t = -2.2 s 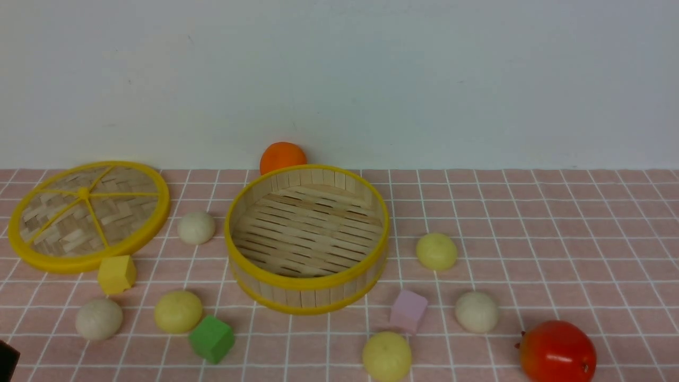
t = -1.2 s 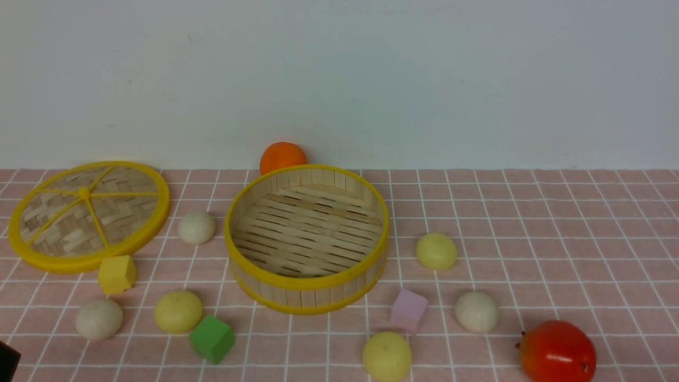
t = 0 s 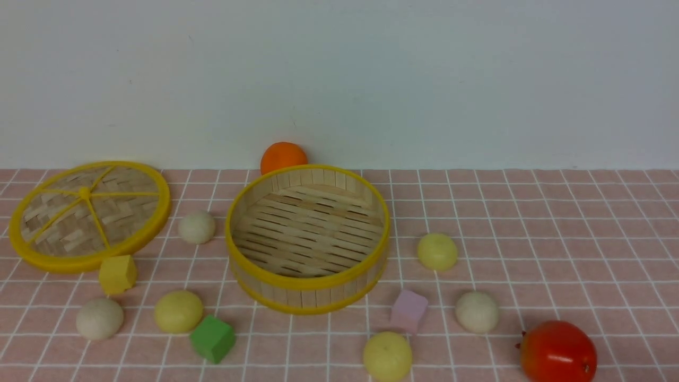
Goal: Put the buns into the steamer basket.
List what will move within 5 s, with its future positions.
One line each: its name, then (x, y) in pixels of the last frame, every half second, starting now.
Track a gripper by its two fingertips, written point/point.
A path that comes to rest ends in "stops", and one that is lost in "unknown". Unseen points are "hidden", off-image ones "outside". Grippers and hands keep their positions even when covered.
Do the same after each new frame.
white bun: (100, 318) (100, 318) (100, 318) (100, 318) (100, 318) (98, 314) (95, 309) (200, 243) (259, 222) (269, 240) (274, 247)
robot's left gripper: outside (15, 283)/(42, 270) (74, 288)/(99, 283) (62, 292)/(85, 284) (75, 301)/(97, 293) (90, 304)/(99, 301) (88, 294)/(89, 294) (176, 221)/(177, 221) (276, 224)/(281, 223) (183, 189)/(218, 183) (162, 304)/(188, 297)

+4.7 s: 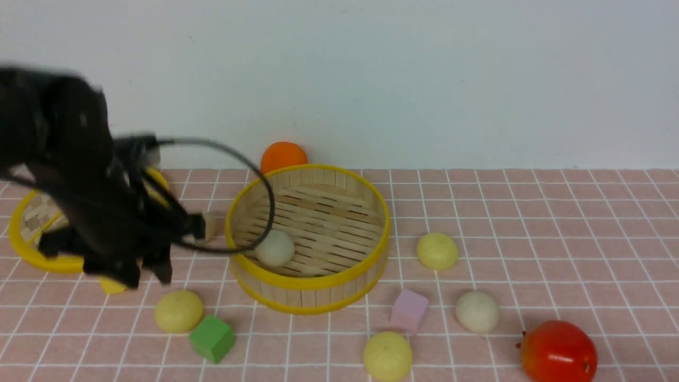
yellow bun: (178, 311) (178, 311) (178, 313) (243, 275) (329, 229) (331, 261) stops
white bun: (196, 226) (196, 226) (196, 226) (196, 226) (196, 226) (196, 226) (196, 226) (196, 226) (195, 224) (223, 204) (278, 195)
robot's left gripper: (141, 262)/(173, 257) (169, 295)/(194, 288) (173, 308)/(197, 301) (184, 266)/(185, 266) (334, 223)/(335, 223) (325, 237)/(348, 235) (187, 193)/(209, 189) (183, 204)/(202, 202) (192, 219)/(207, 216) (223, 118)/(224, 118) (275, 192)/(279, 191)

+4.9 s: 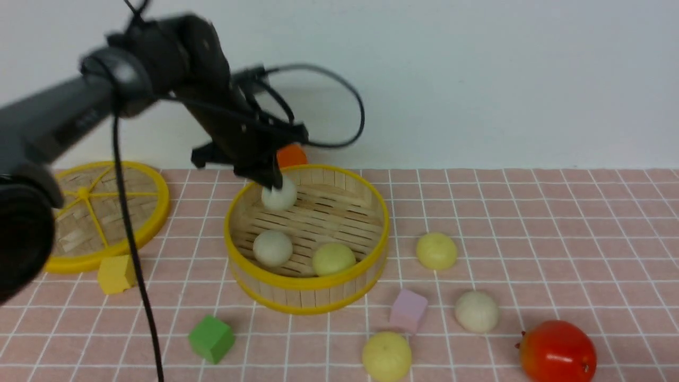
white bun: (278, 193) (276, 204) stops
robot's left gripper: (281, 177)/(282, 176) (243, 139)/(276, 132) (47, 59)/(64, 54) outside outside outside outside stops

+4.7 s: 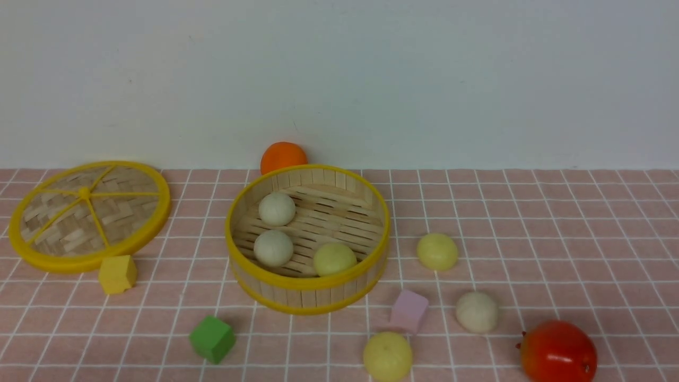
white bun: (477, 311) (477, 311) (477, 311) (477, 311) (477, 311) (477, 311) (477, 311) (477, 311) (477, 311) (477, 311) (469, 294)
robot's right gripper: outside outside (658, 291)/outside (488, 275)/(508, 277) (470, 279)/(489, 281) (468, 280)/(488, 283) (468, 280)/(487, 283) (463, 279)/(483, 282) (462, 273)/(481, 276) (452, 270)/(471, 271) (469, 296)/(488, 295)

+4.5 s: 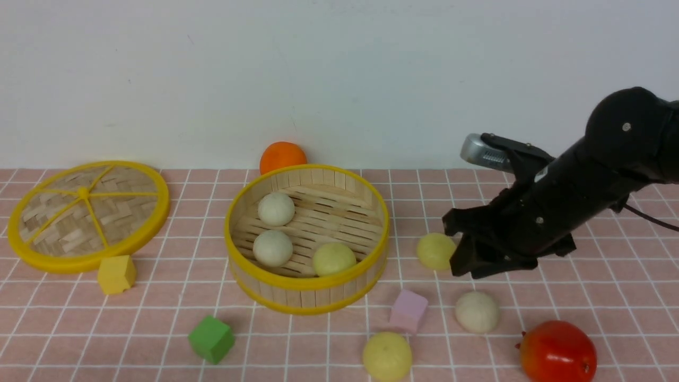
white bun: (477, 311) (469, 294) (461, 276) (453, 259) (396, 241) (360, 231) stops
yellow bun: (437, 251) (437, 251) (437, 251) (437, 251) (437, 251) (437, 251) (437, 251) (437, 251) (437, 251) (436, 254) (439, 222)
robot's right gripper: (452, 270)/(471, 271) (469, 296)/(488, 295) (469, 311)/(487, 309) (454, 251)/(456, 251) (357, 202)/(359, 202) (364, 231)/(367, 230) (349, 223)/(380, 219) (421, 181)/(454, 179) (434, 227)/(458, 225) (428, 249)/(443, 249) (446, 223)/(449, 223)

